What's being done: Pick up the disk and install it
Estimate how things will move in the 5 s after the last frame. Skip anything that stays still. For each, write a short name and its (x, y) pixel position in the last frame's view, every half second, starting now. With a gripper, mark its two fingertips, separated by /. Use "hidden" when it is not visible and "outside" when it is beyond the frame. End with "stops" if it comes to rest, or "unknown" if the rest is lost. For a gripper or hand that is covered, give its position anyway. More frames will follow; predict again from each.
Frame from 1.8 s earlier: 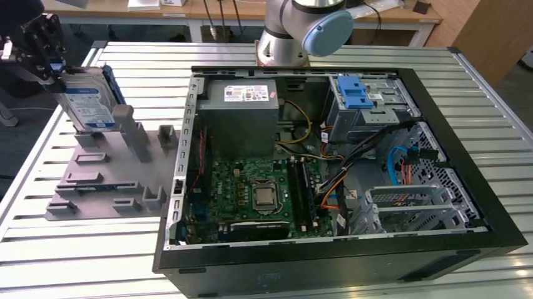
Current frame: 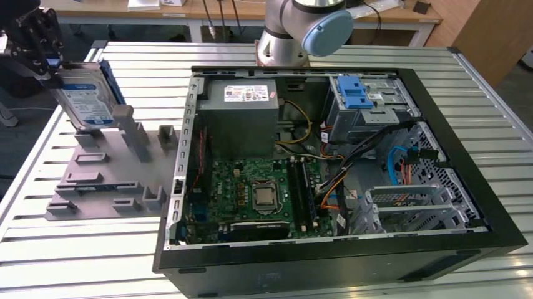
hard disk in blue caddy: (91, 96) (90, 95) (90, 94) (89, 94) (89, 93) (88, 92) (87, 91) (86, 89) stops
gripper: (66, 82)/(60, 92) (65, 81)/(59, 91) (65, 80)/(58, 90) (64, 79)/(58, 89) (64, 78)/(57, 88) (63, 77)/(57, 87) (62, 76)/(56, 86) (62, 75)/(55, 85) (61, 74)/(54, 84) stops

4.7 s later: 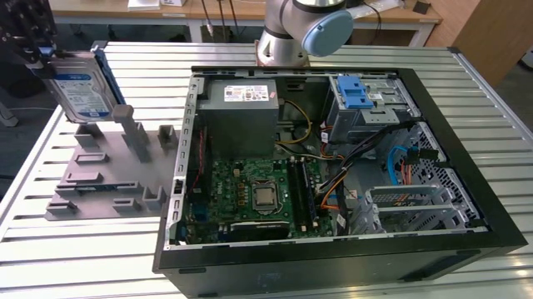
hard disk in blue caddy: (85, 86) (84, 85) (83, 84) (82, 83) (82, 82) (81, 80) (81, 79) (80, 78) (79, 77) stops
gripper: (59, 72)/(53, 82) (58, 71)/(52, 80) (57, 69)/(51, 79) (57, 68)/(50, 78) (56, 67)/(49, 76) (55, 65)/(48, 75) (54, 64)/(47, 74) (53, 62)/(46, 72) (52, 61)/(45, 71) stops

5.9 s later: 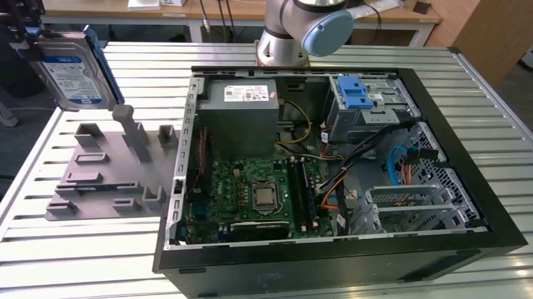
hard disk in blue caddy: (77, 71) (76, 70) (75, 69) (75, 68) (74, 66) (73, 65) (72, 63) (72, 62) (72, 61) stops
gripper: (48, 55)/(41, 65) (48, 54)/(40, 64) (46, 52)/(39, 62) (45, 50)/(38, 60) (44, 48)/(36, 58) (43, 47)/(35, 56) (41, 44)/(33, 54) stops

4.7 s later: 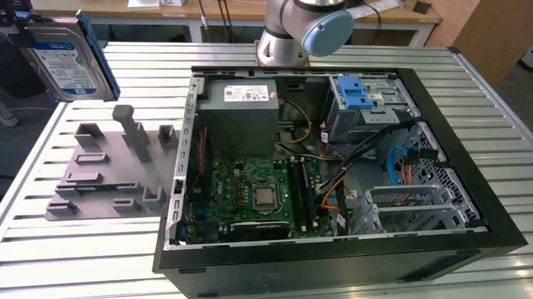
hard disk in blue caddy: (70, 59) (69, 57) (69, 55) (68, 54) (67, 52) (66, 51) (65, 49) stops
gripper: (40, 42)/(32, 52) (39, 40)/(30, 50) (37, 38)/(29, 47) (36, 35)/(27, 45) (35, 34)/(26, 43) (34, 32)/(25, 42) (33, 31)/(24, 40) (32, 30)/(23, 39) stops

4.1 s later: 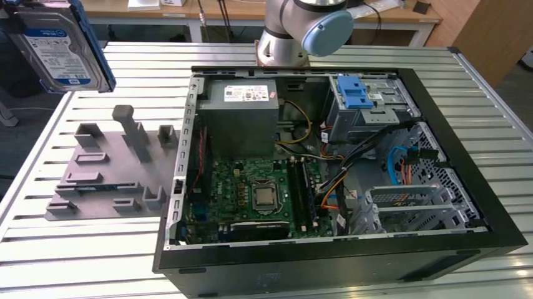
hard disk in blue caddy: (64, 47) (64, 46) (63, 45) (63, 45) (62, 44) (61, 42) (60, 41) (59, 39) (58, 37) (54, 30) (50, 23)
gripper: (31, 29)/(23, 38) (31, 28)/(22, 37) (30, 27)/(21, 37) (30, 26)/(21, 36) (29, 25)/(20, 35) (29, 24)/(20, 34) (27, 22)/(18, 32) (26, 21)/(17, 30) (25, 19)/(16, 28) (21, 13)/(11, 22) (15, 3)/(4, 12)

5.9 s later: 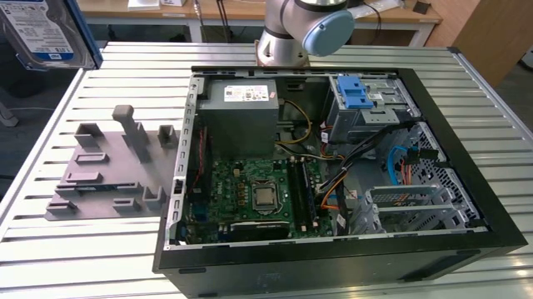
hard disk in blue caddy: (44, 15) (38, 22) (40, 27) (51, 28) (63, 29) (78, 31) (95, 32) (107, 34) (115, 37) (116, 43) (121, 44)
gripper: outside outside outside (11, 5)/outside (23, 5)/(13, 16) (41, 6)/(31, 16) (60, 7)/(51, 17) (78, 8)/(71, 18) (80, 13)/(72, 24) (81, 17)/(73, 28) (88, 18)/(80, 29)

